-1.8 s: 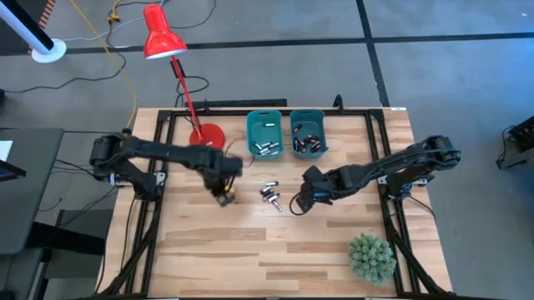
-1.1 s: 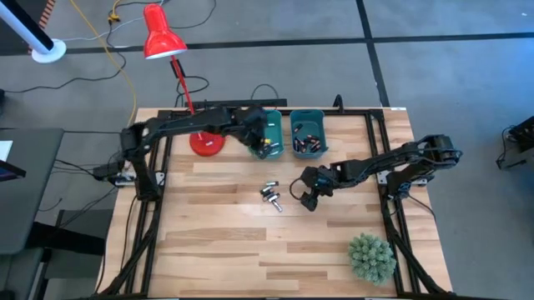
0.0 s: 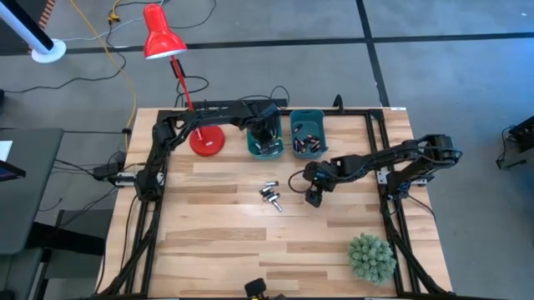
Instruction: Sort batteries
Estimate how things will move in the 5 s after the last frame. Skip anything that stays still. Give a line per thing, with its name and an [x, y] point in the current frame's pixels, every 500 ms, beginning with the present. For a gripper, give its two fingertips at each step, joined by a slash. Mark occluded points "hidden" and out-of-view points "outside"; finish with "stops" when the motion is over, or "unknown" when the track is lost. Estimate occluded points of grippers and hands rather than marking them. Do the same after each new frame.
robot's left gripper: [268, 138]/[269, 140] [267, 140]/[268, 142] [266, 141]/[267, 144] [264, 141]/[267, 146] [268, 130]/[272, 137] [267, 133]/[271, 141] [243, 154]/[246, 161] [223, 174]/[226, 181] [219, 179]/[222, 187] stops
robot's right gripper: [305, 197]/[311, 183] [305, 196]/[312, 183] [306, 196]/[312, 183] [306, 198]/[312, 185] [305, 197]/[312, 185] [301, 197]/[310, 186] [293, 214]/[300, 200] [275, 222]/[283, 208] [267, 212]/[275, 203] [273, 211]/[274, 210] [279, 204]/[280, 202]

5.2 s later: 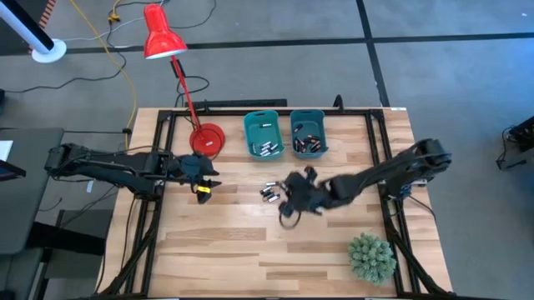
robot's left gripper: [220, 174]/[222, 182] [225, 172]/[228, 180] stops
robot's right gripper: [280, 187]/[282, 185] [268, 146]/[269, 144] [263, 142]/[264, 140] [262, 141]/[263, 139] [263, 141]/[264, 138] [262, 142]/[265, 136] [272, 132]/[275, 126] [273, 164]/[274, 157] [278, 181]/[278, 175] [275, 186]/[275, 181] [274, 190]/[274, 185]

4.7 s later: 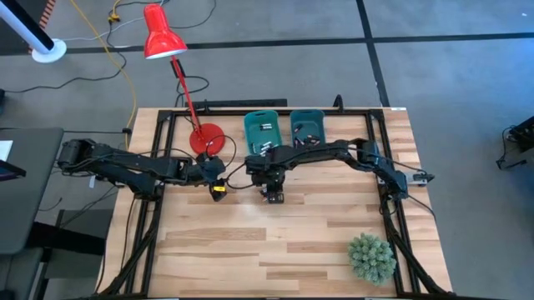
silver battery: [265, 189] [262, 182] [258, 175] [254, 170] [251, 166] [249, 162] [247, 159] [246, 158] hidden hidden hidden
robot's left gripper: [226, 171]/[230, 179] [226, 171]/[230, 179] [226, 171]/[230, 179] [226, 171]/[230, 179] [226, 170]/[230, 178] [228, 167]/[232, 175] [238, 164]/[241, 172] [245, 156]/[249, 163] [247, 163]/[248, 166] [246, 172]/[247, 173] [240, 157]/[241, 158]
robot's right gripper: [273, 189]/[273, 184] [274, 192]/[273, 186] [271, 175]/[274, 170] [276, 167]/[280, 162] [280, 161]/[284, 157] [302, 168]/[306, 164] [318, 173]/[323, 170] [321, 173]/[324, 169] [322, 167]/[325, 163] [321, 164]/[325, 160] [317, 161]/[321, 157]

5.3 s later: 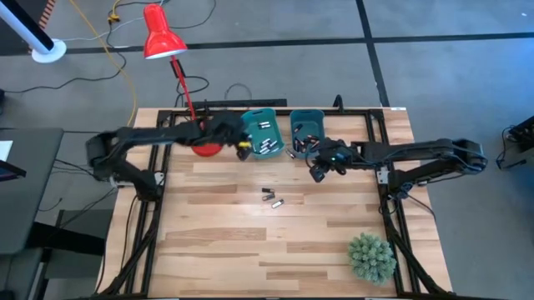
robot's left gripper: [250, 138]/[251, 140] [262, 132]/[263, 134] [265, 131]/[266, 137] [267, 127]/[269, 134] [265, 119]/[269, 126] [252, 142]/[256, 149] [249, 176]/[250, 185] [265, 181]/[265, 190] [267, 187]/[266, 195] [266, 186]/[266, 193] [269, 189]/[269, 195]
robot's right gripper: [312, 162]/[316, 158] [309, 161]/[314, 158] [310, 159]/[314, 157] [310, 159]/[315, 156] [310, 161]/[314, 158] [309, 167]/[313, 163] [309, 169]/[313, 165] [308, 175]/[311, 171] [308, 187]/[309, 181] stops

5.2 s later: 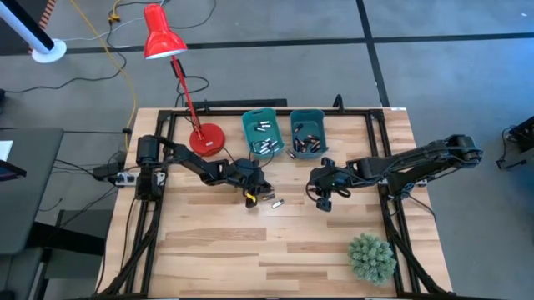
black and copper battery: [269, 189] [274, 183] [284, 158] hidden hidden hidden [311, 137] stops
robot's left gripper: [270, 190]/[270, 193] [273, 185]/[273, 187] [286, 161]/[286, 163] [302, 134]/[302, 136] [304, 135]/[304, 136] [305, 128]/[306, 135] [301, 118]/[303, 125] [288, 142]/[289, 149] [245, 151]/[248, 158] [215, 160]/[217, 166] [209, 161]/[212, 167]
robot's right gripper: [308, 191]/[309, 185] [308, 191]/[309, 185] [307, 191]/[308, 185] [308, 189]/[309, 183] [309, 183]/[311, 178] [309, 179]/[311, 174] [309, 183]/[311, 178] [304, 184]/[306, 179] [290, 186]/[291, 179] [266, 199]/[267, 189] [268, 203]/[268, 196]

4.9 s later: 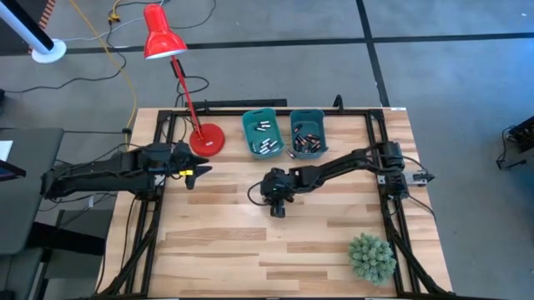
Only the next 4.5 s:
black and copper battery: [269, 197] hidden hidden hidden hidden hidden hidden hidden [313, 135] [313, 135]
robot's left gripper: [209, 160]/[212, 167] [209, 161]/[212, 168] [209, 160]/[211, 167] [209, 159]/[212, 167] [212, 161]/[215, 169] [213, 161]/[216, 168] [213, 161]/[216, 168] [213, 160]/[216, 168] [213, 160]/[216, 168] [231, 171]/[234, 180]
robot's right gripper: [266, 203]/[266, 195] [271, 199]/[271, 198] [274, 183]/[274, 182] [286, 133]/[286, 132] [304, 134]/[305, 134] [304, 140]/[305, 139] [302, 142]/[306, 138] [301, 135]/[308, 130] [313, 161]/[317, 158] [326, 198]/[329, 195]

